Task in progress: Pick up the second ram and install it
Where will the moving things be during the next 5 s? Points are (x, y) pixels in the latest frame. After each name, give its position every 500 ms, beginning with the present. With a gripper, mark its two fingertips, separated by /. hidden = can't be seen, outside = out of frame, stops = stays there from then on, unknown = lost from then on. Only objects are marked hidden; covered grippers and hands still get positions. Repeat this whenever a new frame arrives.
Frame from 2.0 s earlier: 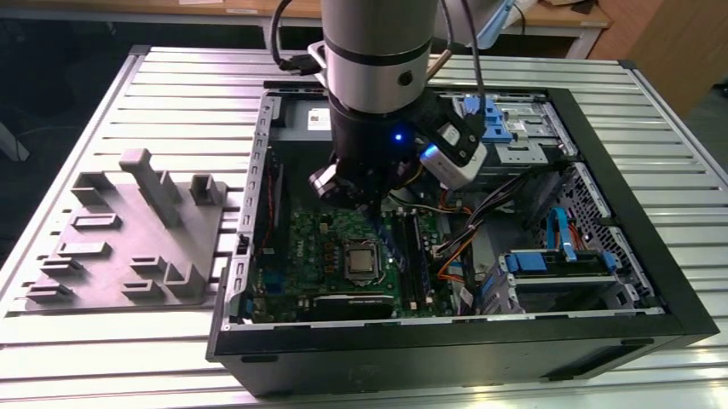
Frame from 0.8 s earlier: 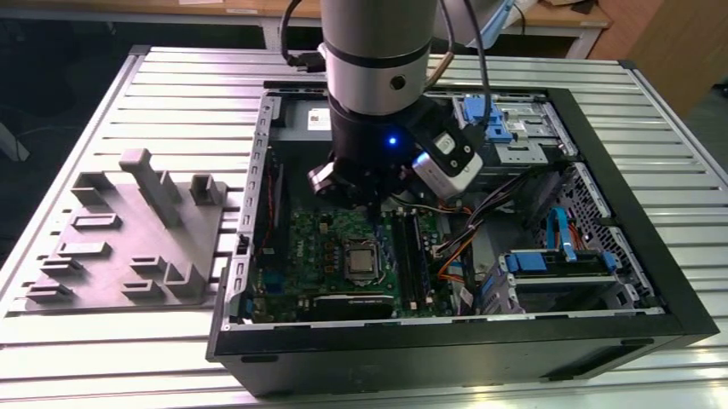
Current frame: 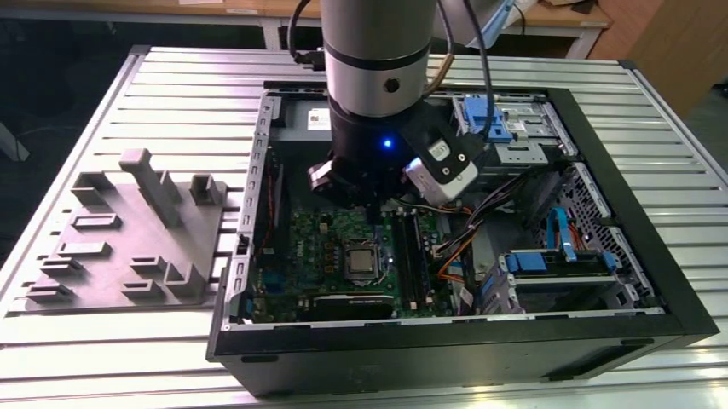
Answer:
dark RAM stick: (377, 241) (375, 241) (374, 242) (374, 242) (386, 243) (396, 244) (406, 245) stops
gripper: (372, 217)/(371, 218) (372, 219)/(371, 219) (372, 219)/(371, 220) (373, 219)/(372, 220) (382, 220)/(381, 220) (391, 220)/(390, 220) (397, 221)/(396, 221) stops

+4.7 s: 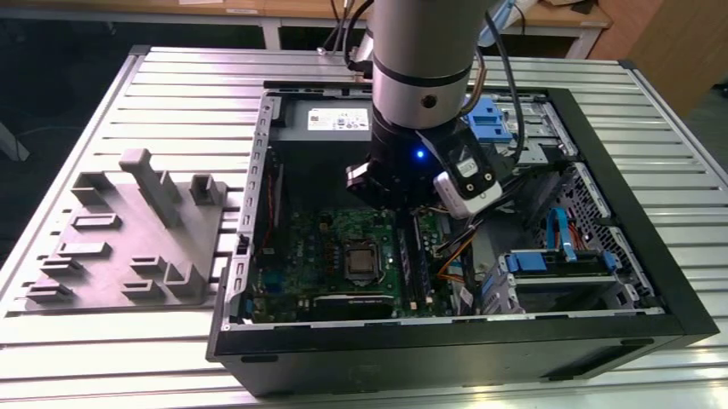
gripper: (401, 222)/(399, 222) (401, 222)/(400, 222) (404, 223)/(403, 223) (407, 225)/(406, 225) (410, 226)/(408, 226) (410, 228)/(409, 228) (410, 231)/(409, 231) stops

